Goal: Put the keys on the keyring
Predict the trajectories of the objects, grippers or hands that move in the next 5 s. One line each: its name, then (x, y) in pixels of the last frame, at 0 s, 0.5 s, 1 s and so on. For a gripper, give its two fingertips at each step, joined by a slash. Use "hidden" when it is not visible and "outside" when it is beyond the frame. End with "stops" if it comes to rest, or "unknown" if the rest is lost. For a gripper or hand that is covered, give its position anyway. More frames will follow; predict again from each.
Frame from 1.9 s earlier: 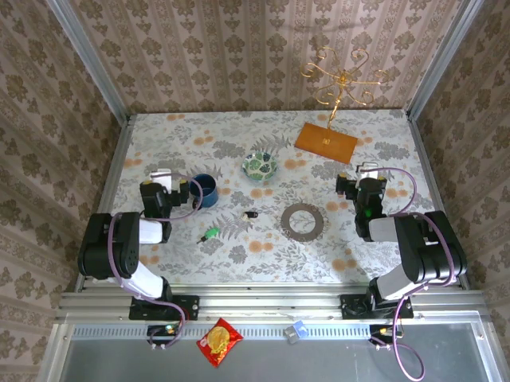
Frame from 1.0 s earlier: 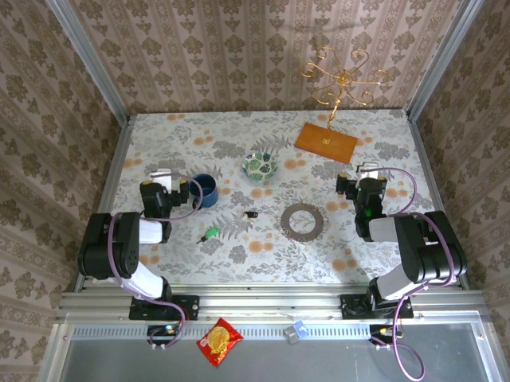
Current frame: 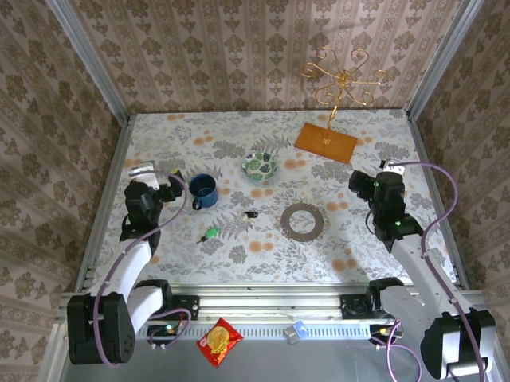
robot's left gripper: (148, 175)/(175, 171) (197, 194)/(218, 194) (226, 215)/(246, 218) (236, 210)/(256, 213) (238, 209)/(257, 212) (239, 209)/(259, 212) (207, 210)/(227, 204) (189, 221)/(208, 212) stops
robot's right gripper: (359, 172)/(381, 181) (314, 206)/(330, 207) (319, 218)/(329, 220) (321, 225)/(327, 226) (326, 231)/(326, 231) (327, 228)/(332, 229) (278, 218)/(287, 216) (270, 217)/(278, 213) (276, 217)/(281, 214) stops

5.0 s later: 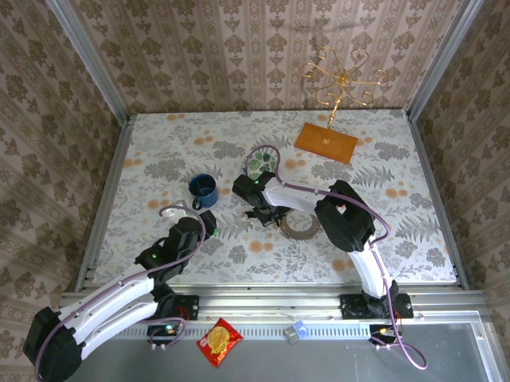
metal ring disc with small keyrings: (300, 221) (294, 222) (292, 218) (285, 221) (275, 223) (279, 225) (276, 227) (275, 224) (274, 222) (273, 224) (271, 230)
robot's left gripper: (189, 221)/(207, 213) (197, 205)/(217, 203) (221, 182)/(239, 194) (238, 189)/(248, 205) (259, 211)/(264, 224) (267, 214)/(270, 228) (270, 216)/(272, 227) (271, 220)/(272, 229) (270, 220)/(270, 222) (269, 223)/(269, 224) (264, 228)/(265, 241)
robot's right gripper: (279, 215)/(279, 215) (284, 204)/(284, 204) (289, 198)/(290, 198) (283, 209)/(283, 209) (278, 210)/(278, 210) (275, 212)/(275, 212) (272, 213)/(272, 213) (271, 213)/(271, 213) (271, 213)/(271, 213) (271, 214)/(271, 214) (271, 221)/(271, 220)

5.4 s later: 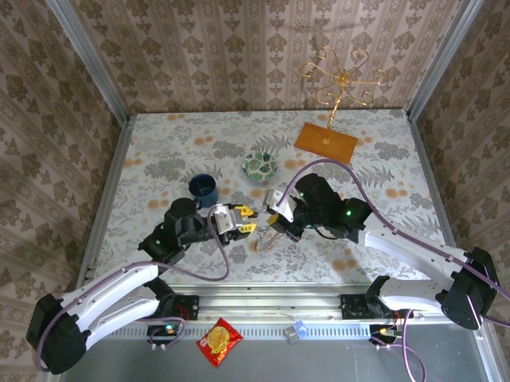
metal ring disc with small keyrings: (269, 235) (268, 237) (267, 237) (266, 235) (265, 240) (266, 244) (266, 242) (265, 239) (265, 234) (265, 229) (265, 219)
robot's left gripper: (253, 214)/(256, 224) (260, 221)/(261, 229) (263, 224)/(263, 230) (263, 228)/(263, 231) (264, 231)/(264, 231) (263, 230)/(263, 231) (264, 230)/(264, 230) (264, 230)/(264, 231) (264, 230)/(264, 232) (264, 219)/(264, 219) (269, 199)/(269, 199)
robot's right gripper: (270, 222)/(270, 222) (269, 225)/(269, 225) (266, 226)/(266, 226) (265, 230)/(265, 229) (264, 230)/(264, 230) (276, 234)/(279, 220) (271, 233)/(273, 225) (267, 229)/(267, 229) (266, 231)/(266, 231) (271, 226)/(272, 222) (265, 244)/(267, 240)

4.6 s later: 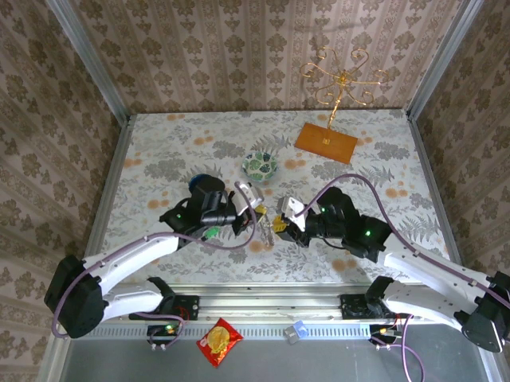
metal ring disc with small keyrings: (265, 228) (265, 217) (265, 214) (264, 224) (265, 227) (262, 227) (261, 228) (261, 230) (261, 231) stops
robot's left gripper: (265, 211)/(265, 211) (270, 198)/(271, 198) (262, 205)/(263, 205) (261, 209)/(261, 209) (263, 213)/(263, 213) (264, 215)/(264, 215) (265, 216)/(265, 216) (263, 219)/(263, 219) (261, 219)/(261, 218) (260, 218)/(261, 217) (230, 186)/(244, 176)
robot's right gripper: (272, 228)/(273, 224) (264, 239)/(266, 236) (274, 232)/(276, 228) (269, 230)/(271, 226) (264, 224)/(267, 219) (265, 221)/(268, 215) (265, 220)/(268, 215) (264, 221)/(267, 216) (260, 220)/(262, 216) (259, 217)/(259, 217) (268, 218)/(268, 218)

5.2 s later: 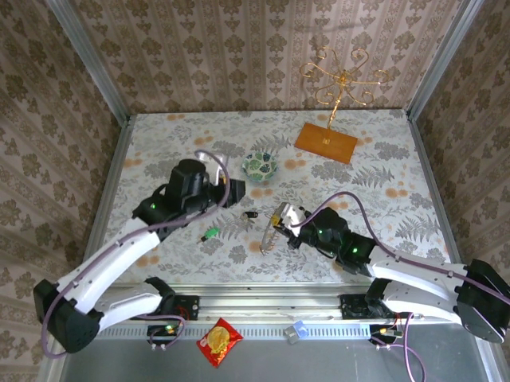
robot's left gripper: (230, 180)/(244, 183) (255, 210)/(256, 221) (264, 219)/(262, 228) (264, 221)/(263, 229) (264, 226)/(264, 226) (266, 227)/(266, 227) (265, 228)/(265, 228) (265, 226)/(265, 226) stops
robot's right gripper: (273, 218)/(273, 218) (275, 223)/(275, 223) (272, 226)/(272, 226) (270, 227)/(270, 227) (269, 227)/(270, 225) (275, 228)/(277, 224) (270, 227)/(273, 221) (277, 232)/(281, 225) (269, 235)/(274, 227) (277, 238)/(284, 230) (274, 237)/(283, 230)

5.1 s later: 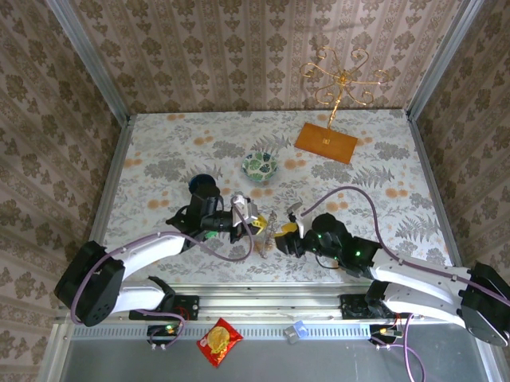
robot's right gripper: (274, 236)/(282, 229) (276, 227)/(280, 221) (273, 231)/(277, 223) (273, 229)/(275, 223) (271, 225)/(271, 225) (271, 224)/(271, 223) (268, 225)/(268, 225) (271, 228)/(272, 220) (270, 227)/(272, 219) (269, 226)/(269, 226) (268, 227)/(268, 227)

